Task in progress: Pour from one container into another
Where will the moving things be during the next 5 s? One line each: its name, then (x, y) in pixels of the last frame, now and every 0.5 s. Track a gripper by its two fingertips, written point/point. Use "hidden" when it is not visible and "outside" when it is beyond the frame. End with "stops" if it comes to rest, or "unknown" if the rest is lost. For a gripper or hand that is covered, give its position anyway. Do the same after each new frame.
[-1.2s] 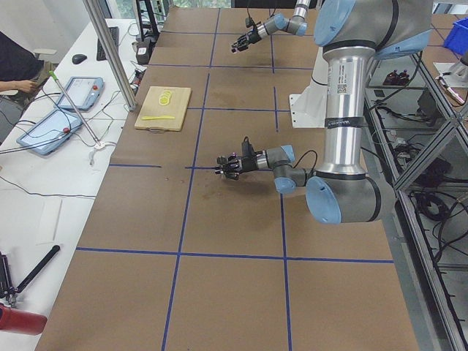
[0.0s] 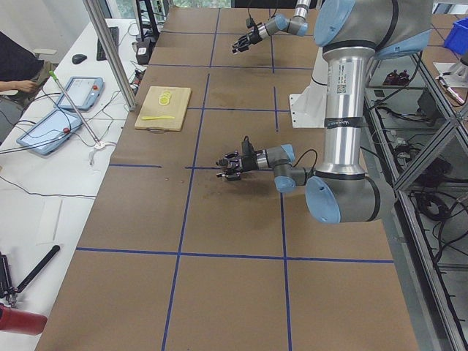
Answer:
small clear glass cup: (236, 48) (237, 50) (238, 51) (238, 53) (240, 56) (242, 58) stops
robot's left gripper: (216, 174)/(216, 166) (220, 177)/(219, 161) (222, 177)/(222, 161) (226, 180)/(227, 164) (229, 177)/(231, 162) (234, 175)/(236, 159) (238, 174)/(241, 158) (242, 171)/(245, 155) (245, 169)/(248, 152) (246, 167)/(249, 151) (246, 165)/(250, 149)
robot's right gripper: (232, 52)/(232, 48) (232, 52)/(232, 48) (233, 53)/(233, 49) (235, 57)/(235, 52) (237, 60)/(237, 55) (238, 62)/(238, 57) (239, 64)/(239, 59) (240, 64)/(239, 59) stops

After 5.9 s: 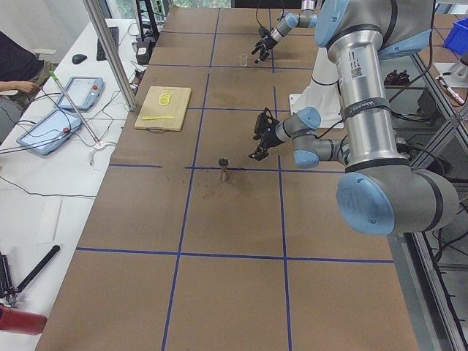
robot's left gripper: (250, 156)/(254, 140) (251, 151)/(256, 135) (241, 152)/(248, 136) (225, 153)/(236, 139) (199, 161)/(214, 147) (176, 183)/(192, 168) (149, 216)/(169, 197) (172, 244)/(187, 221) (179, 256)/(192, 231) stops
robot's right gripper: (255, 63)/(252, 55) (266, 58)/(262, 51) (269, 49)/(265, 43) (257, 39)/(255, 33) (247, 29)/(244, 21) (236, 16)/(232, 8) (233, 10)/(230, 2) stops

